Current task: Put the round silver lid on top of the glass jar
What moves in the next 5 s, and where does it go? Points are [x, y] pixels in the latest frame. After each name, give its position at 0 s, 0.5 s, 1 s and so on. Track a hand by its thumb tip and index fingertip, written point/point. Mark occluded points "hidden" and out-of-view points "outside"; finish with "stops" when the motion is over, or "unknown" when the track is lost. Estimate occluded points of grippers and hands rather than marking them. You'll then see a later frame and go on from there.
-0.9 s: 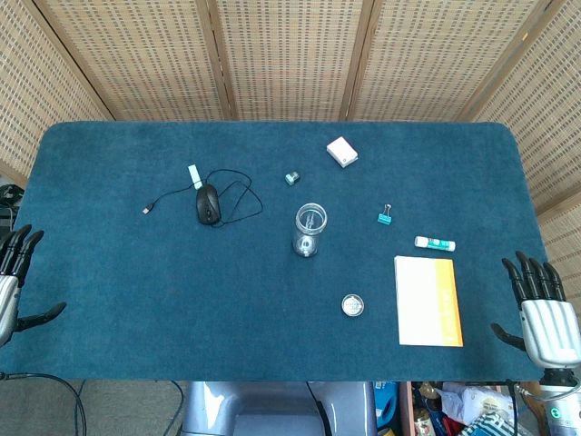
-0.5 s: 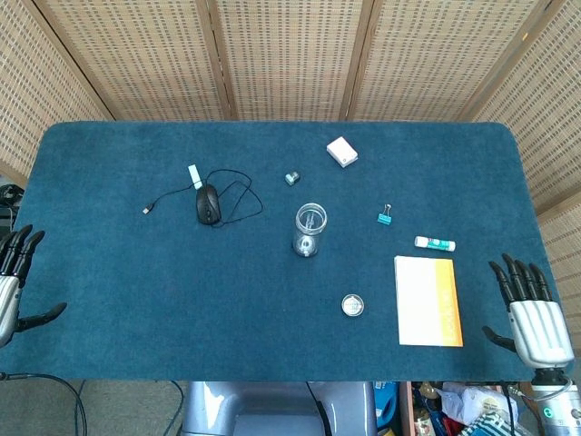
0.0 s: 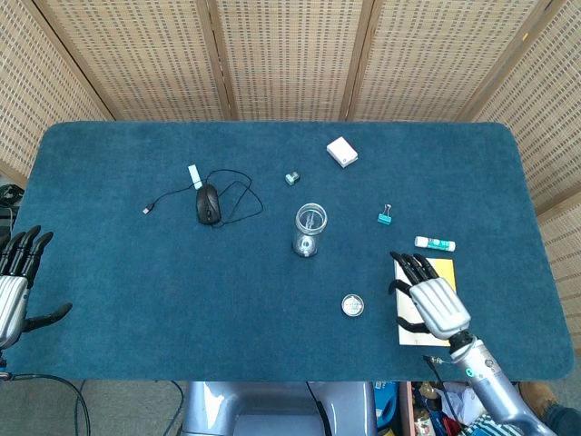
round silver lid: [352, 305] [352, 305] [352, 305] [352, 305] [353, 305] [362, 302] [395, 270] [360, 220] [325, 207] [320, 214] [321, 214]
right robot hand: [399, 319]/[390, 292] [364, 305]/[358, 284] [349, 307]/[343, 295] [349, 307]/[347, 297] [349, 306]/[350, 298] [362, 305]/[361, 297] [397, 273]/[396, 265] [360, 223]/[360, 214] [325, 209]/[324, 200] [320, 215]/[320, 208] [320, 215]/[320, 208]

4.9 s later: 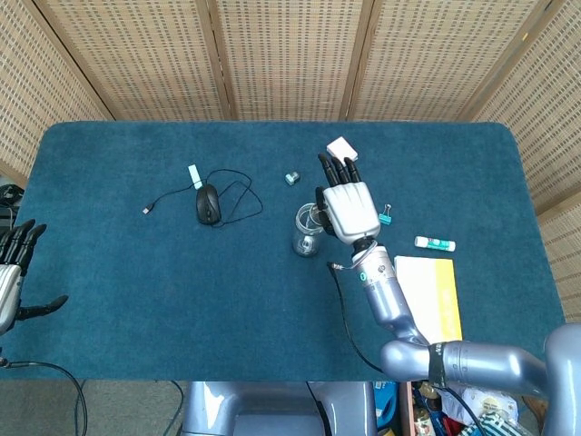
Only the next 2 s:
right robot hand: [321, 215]/[320, 208] [317, 215]/[316, 207] [316, 225]/[305, 181] [316, 229]/[302, 165] [329, 233]/[313, 177]

